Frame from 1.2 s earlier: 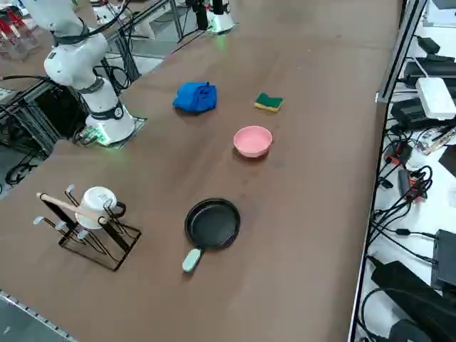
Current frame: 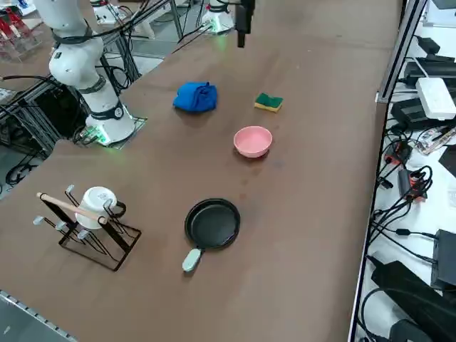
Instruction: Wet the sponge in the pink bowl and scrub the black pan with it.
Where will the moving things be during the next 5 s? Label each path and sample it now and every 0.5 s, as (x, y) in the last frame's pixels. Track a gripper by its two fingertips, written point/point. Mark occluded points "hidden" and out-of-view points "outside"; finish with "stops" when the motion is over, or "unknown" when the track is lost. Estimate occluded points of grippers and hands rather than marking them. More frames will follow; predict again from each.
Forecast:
green and yellow sponge: (269, 103) (269, 103) (269, 103) (269, 103) (269, 103) (269, 102) (269, 102) (269, 101) (267, 103) (260, 114) (252, 126)
gripper: (240, 46)/(247, 33) (261, 67)/(266, 54) (264, 82)/(271, 71) (265, 97)/(272, 86) (264, 105)/(271, 94) (265, 107)/(272, 95) (265, 109)/(272, 98) (268, 108)/(271, 103) (265, 103)/(268, 99) (256, 114)/(258, 108) (250, 132)/(252, 126)

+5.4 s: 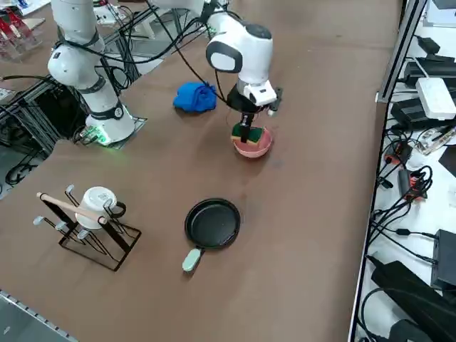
green and yellow sponge: (247, 134) (248, 138) (249, 142) (250, 144) (251, 140) (252, 136) (250, 132) (244, 137) (234, 165) (223, 194) (216, 213)
gripper: (244, 141)/(246, 135) (245, 149)/(247, 143) (246, 154)/(249, 148) (247, 154)/(249, 148) (248, 153)/(250, 147) (250, 148)/(252, 142) (250, 134)/(253, 128) (241, 141)/(244, 134) (228, 174)/(231, 166) (222, 206)/(224, 197) (210, 222)/(212, 212)

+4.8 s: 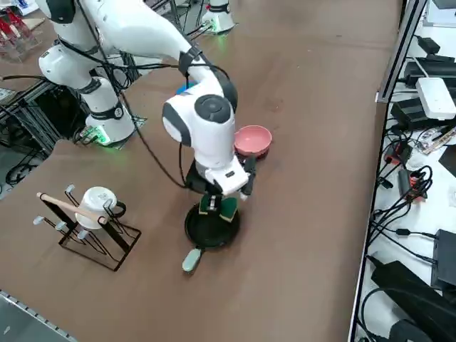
green and yellow sponge: (218, 208) (214, 217) (209, 226) (206, 231) (207, 224) (208, 217) (205, 220) (199, 233) (214, 225) (223, 219) (214, 220)
gripper: (216, 215)/(218, 205) (206, 229)/(208, 219) (200, 237)/(202, 227) (207, 238)/(209, 228) (220, 226)/(220, 216) (212, 217)/(213, 208) (199, 224)/(200, 214) (198, 239)/(198, 229) (211, 239)/(211, 229) (224, 223)/(223, 214) (215, 216)/(214, 207)

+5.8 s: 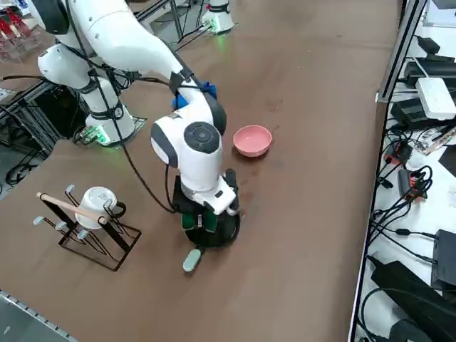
green and yellow sponge: (199, 222) (206, 220) (213, 218) (220, 215) (211, 213) (195, 226) (200, 233) (209, 233) (219, 229) (226, 214) (235, 184)
gripper: (198, 228)/(198, 219) (200, 240)/(200, 230) (214, 238)/(213, 228) (219, 221)/(218, 211) (209, 218)/(208, 208) (195, 230)/(194, 220) (199, 240)/(197, 229) (207, 243)/(205, 233) (219, 238)/(218, 228) (225, 224)/(223, 214) (226, 201)/(223, 192)

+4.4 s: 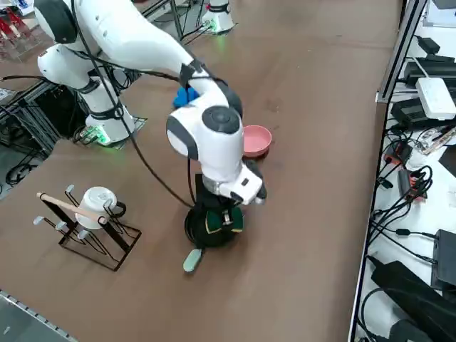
green and yellow sponge: (224, 222) (233, 191) (241, 161) (256, 128) (268, 99) (271, 84) (267, 92) (269, 98) (268, 99) stops
gripper: (224, 230)/(222, 220) (226, 207)/(223, 197) (238, 173)/(235, 163) (258, 133)/(257, 125) (266, 106)/(266, 99) (270, 88)/(272, 83) (266, 97)/(268, 92) (268, 102)/(270, 97) (266, 104)/(269, 99) (266, 106)/(268, 101) (265, 107)/(270, 97)

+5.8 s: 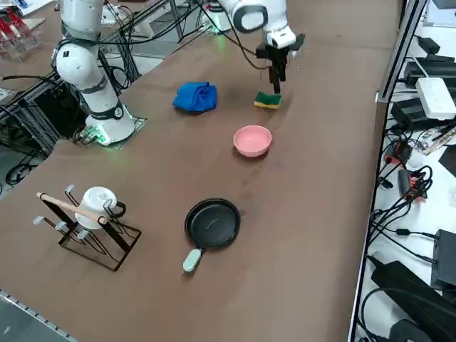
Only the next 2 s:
gripper: (278, 93)/(283, 81) (278, 76)/(284, 64) (262, 74)/(270, 60) (232, 62)/(244, 47) (200, 47)/(218, 31)

